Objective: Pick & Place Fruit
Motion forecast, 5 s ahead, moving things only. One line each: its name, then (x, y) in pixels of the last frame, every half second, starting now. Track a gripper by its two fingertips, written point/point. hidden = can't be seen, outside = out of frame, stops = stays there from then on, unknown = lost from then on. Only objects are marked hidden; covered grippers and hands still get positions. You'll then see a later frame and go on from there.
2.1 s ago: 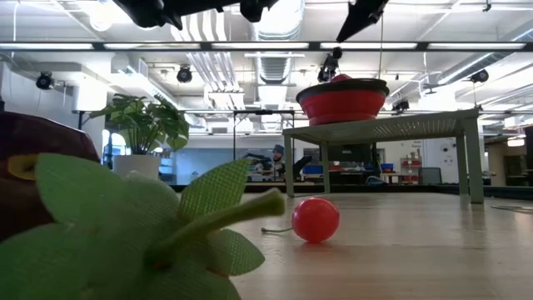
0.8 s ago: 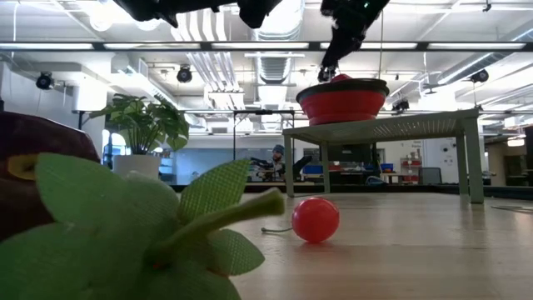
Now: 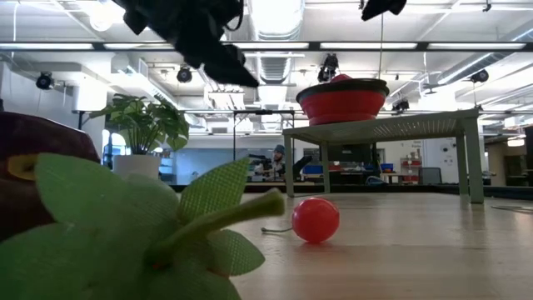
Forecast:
orange-red cherry: hidden hidden hidden hidden hidden (238, 147) (282, 42) (297, 9) (306, 7) (325, 1) hidden
robot's left gripper: (254, 83)/(239, 67) (235, 131)/(218, 121) (234, 177)/(218, 176) (233, 200)/(218, 203) (232, 199)/(221, 200) (242, 159)/(236, 148) (290, 46)/(286, 22) (305, 14)/outside (310, 14)/outside (331, 5)/outside outside
robot's right gripper: (362, 16)/(362, 20) (369, 20)/(368, 22) (370, 21)/(370, 23) (370, 21)/(370, 23) (370, 22)/(370, 23) (370, 21)/(370, 21) (350, 12)/(350, 12) outside stops

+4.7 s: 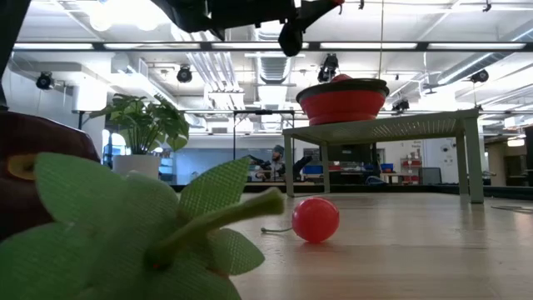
orange-red cherry: (336, 0) hidden hidden hidden hidden (348, 11) (356, 40) (366, 61) hidden hidden hidden
robot's left gripper: outside outside outside (340, 4)/outside (341, 1)/outside (341, 1)/outside (341, 2)/outside (341, 2)/outside (341, 3)/outside (339, 15)/outside (321, 37)/outside
robot's right gripper: outside outside outside outside outside (339, 9)/(341, 10) (347, 41)/(350, 43) (358, 66)/(361, 69) (360, 83)/(364, 85) (357, 70)/(363, 74) (362, 53)/(364, 58)

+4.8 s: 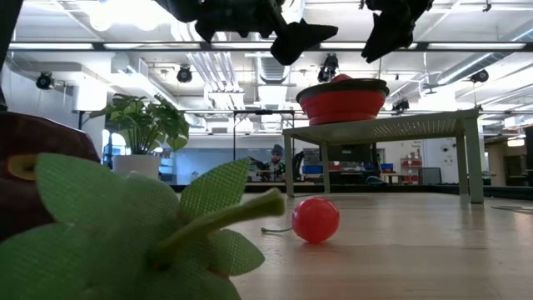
dark red apple: (32, 182) (32, 182) (32, 182) (38, 182) (47, 182) (74, 171) (130, 144) (186, 116) (245, 71) (278, 27) (295, 42)
robot's left gripper: (332, 28)/outside (257, 69)/(208, 40) (162, 63)/(48, 25) (123, 114)/outside (110, 156)/outside (120, 191)/outside (129, 196)/outside (197, 141)/(140, 132) (258, 85)/(246, 53) (285, 40)/(284, 15) (294, 49)/(302, 34)
robot's right gripper: (361, 58)/(366, 63) (363, 50)/(364, 55) (360, 48)/(360, 52) (360, 48)/(361, 52) (357, 45)/(358, 50) (357, 46)/(358, 49) (357, 48)/(358, 50) (347, 24)/(347, 24) (334, 21)/(333, 21) (362, 23)/(363, 25) (383, 18)/(384, 18)

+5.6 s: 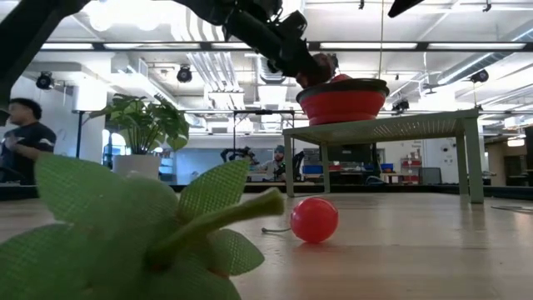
dark red apple: (315, 72) (314, 74) (314, 74) (311, 84) stops
robot's left gripper: (311, 76)/(318, 70) (309, 76)/(316, 75) (311, 75)/(315, 78) (309, 72)/(313, 79) (313, 62)/(318, 68) (316, 5)/(321, 6) outside outside (206, 9)/outside (205, 31)/outside (203, 64)/(193, 31)
robot's right gripper: (389, 17)/(390, 17) (389, 20)/(391, 19) (390, 21)/(391, 20) (389, 21)/(391, 21) (389, 21)/(391, 21) (389, 21)/(391, 21) (388, 22)/(391, 22) (380, 23)/(382, 26) (377, 8)/(375, 11) (368, 13)/(365, 17) (353, 43)/(346, 61)

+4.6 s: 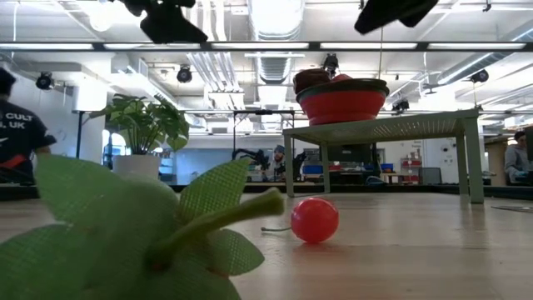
bright red cherry: (315, 220) (315, 220) (315, 220) (308, 220) (305, 219) (324, 213) (356, 204) (369, 208) (384, 211) (399, 210) (402, 199)
robot's left gripper: (204, 39)/(192, 5) (203, 66)/(193, 32) (204, 60)/(194, 25) (205, 58)/(195, 22) (205, 59)/(194, 24) stops
robot's right gripper: (365, 22)/(362, 27) (357, 56)/(349, 74) (347, 144)/(340, 151) (302, 219)/(306, 210) (284, 240)/(294, 227) (287, 230)/(292, 223) (335, 100)/(334, 101) (396, 79)/(392, 81) (377, 164)/(370, 165) (386, 218)/(384, 209) (400, 221)/(397, 214)

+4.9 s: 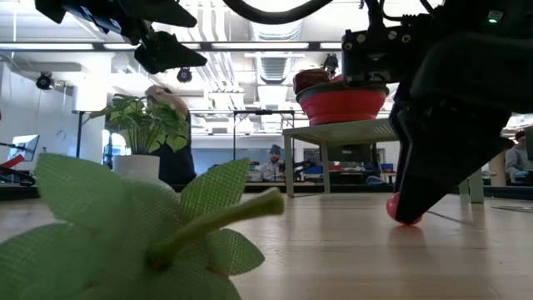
bright red cherry: (405, 208) (391, 160) (377, 112) (365, 67) (358, 37) (357, 45) (358, 64) hidden hidden hidden hidden
robot's left gripper: (203, 63)/(194, 25) (203, 63)/(194, 25) (203, 63)/(194, 25) (203, 63)/(194, 25) (203, 63)/(194, 25) (203, 63)/(194, 25) (203, 63)/(194, 25) (203, 63)/(194, 25) (203, 63)/(194, 25) (207, 56)/(197, 19) (210, 49)/(164, 21)
robot's right gripper: (400, 221)/(396, 213) (403, 225)/(400, 218) (401, 199)/(395, 193) (358, 58)/(356, 63) (347, 11)/(349, 15) (348, 52)/(353, 54) (352, 69)/(357, 70) (347, 81)/(356, 82) (334, 56)/(342, 62) (341, 17)/(344, 24) (373, 10)/(373, 16)

